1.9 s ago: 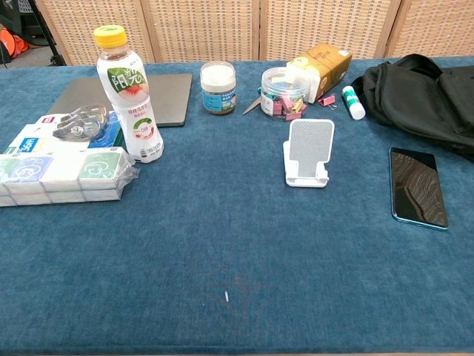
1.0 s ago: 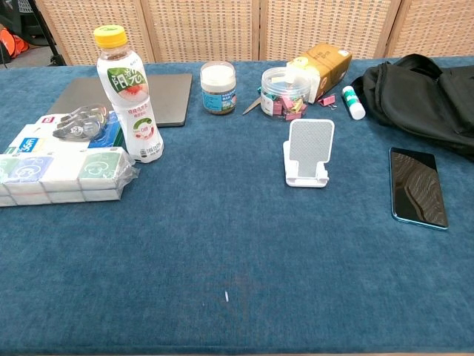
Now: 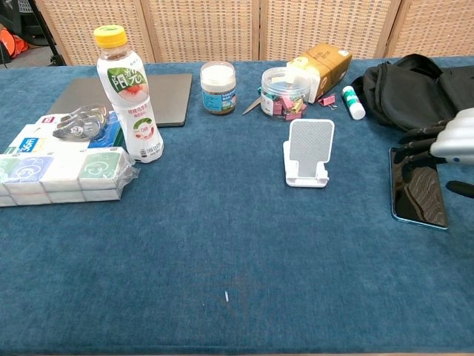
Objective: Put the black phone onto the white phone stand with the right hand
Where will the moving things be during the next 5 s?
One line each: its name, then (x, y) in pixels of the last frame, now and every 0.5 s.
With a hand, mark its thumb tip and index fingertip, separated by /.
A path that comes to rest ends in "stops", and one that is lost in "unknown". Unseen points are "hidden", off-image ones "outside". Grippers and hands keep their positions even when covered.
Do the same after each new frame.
black phone: (418, 188) (418, 188) (418, 188) (424, 190) (449, 199) (449, 201) (449, 202) (449, 202) (449, 202) (453, 204) (458, 191)
robot hand: (447, 185)/(407, 181) (417, 172)/(385, 171) (393, 149)/(380, 165) (407, 154)/(400, 166) (473, 174)/(470, 172) (473, 162)/(440, 147) (473, 168)/(423, 155) (471, 178)/(415, 176) (473, 188)/(419, 178) (473, 202)/(424, 177) (473, 194)/(449, 168)

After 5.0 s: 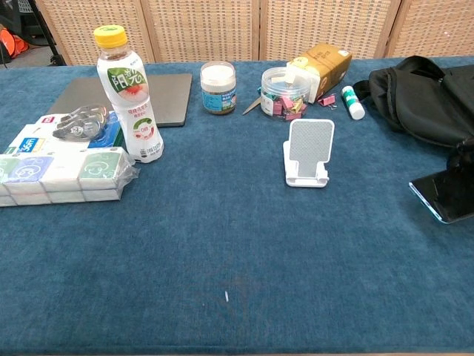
black phone: (458, 191) (423, 120) (329, 91) (312, 88) (315, 95) (318, 107) (317, 120) (321, 124) (319, 124) (309, 125) (308, 124)
robot hand: (473, 194)/(449, 168) (454, 110)/(404, 100) (360, 83)/(296, 72) (338, 81)/(278, 81) (342, 88)/(284, 98) (344, 92)/(285, 109) (343, 105)/(284, 123) (347, 106)/(288, 123) (346, 98)/(288, 94) (338, 94)/(284, 79) (338, 80)/(289, 58)

